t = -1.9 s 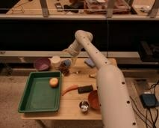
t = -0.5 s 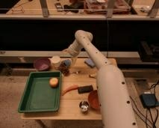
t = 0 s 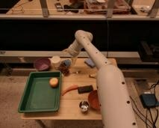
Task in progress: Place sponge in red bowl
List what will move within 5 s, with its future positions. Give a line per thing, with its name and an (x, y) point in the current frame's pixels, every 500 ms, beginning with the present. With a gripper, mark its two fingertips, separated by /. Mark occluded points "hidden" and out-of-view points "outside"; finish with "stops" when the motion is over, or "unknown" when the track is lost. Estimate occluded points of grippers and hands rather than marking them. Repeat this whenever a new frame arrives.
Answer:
robot's right gripper: (71, 65)/(62, 54) (71, 65)/(62, 54) (71, 65)/(62, 54) (79, 62)/(68, 52) (80, 62)/(69, 51) (86, 58)/(73, 53) (90, 54)/(76, 52) (92, 51)/(78, 50) (96, 50)/(83, 49) (96, 49)/(83, 50) (98, 49)/(84, 51)

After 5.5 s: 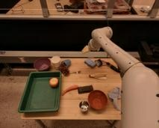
robot's right gripper: (96, 50)/(83, 53) (95, 54)/(82, 57) (94, 56)/(82, 58) (94, 56)/(82, 59) (93, 57)/(81, 60) (93, 58)/(81, 61) (92, 58)/(81, 61) (93, 60)/(81, 62) (93, 61)/(81, 63) (91, 62)/(83, 63) (87, 62)/(86, 62)

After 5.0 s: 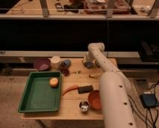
blue sponge: (88, 64) (92, 58) (96, 60) (99, 65) (101, 69) (102, 73) (103, 74) (108, 77) (111, 78) (105, 86) (101, 92)
robot's right gripper: (87, 62)/(86, 62) (90, 57)/(89, 57) (95, 58)/(94, 58) (97, 63)/(96, 63) (99, 67)/(98, 67) (101, 71)/(100, 71) (101, 71)/(100, 71) (106, 74)/(106, 74) (111, 77)/(110, 77) (104, 83)/(103, 84) (100, 92)/(99, 93)

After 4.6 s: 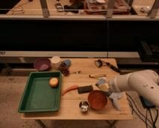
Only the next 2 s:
blue sponge: (104, 88) (101, 93) (99, 96) (98, 97) (98, 97)
robot's right gripper: (103, 86)/(102, 86) (99, 93)/(98, 93) (97, 95)/(96, 96) (99, 95)/(93, 98) (101, 92)/(90, 98)

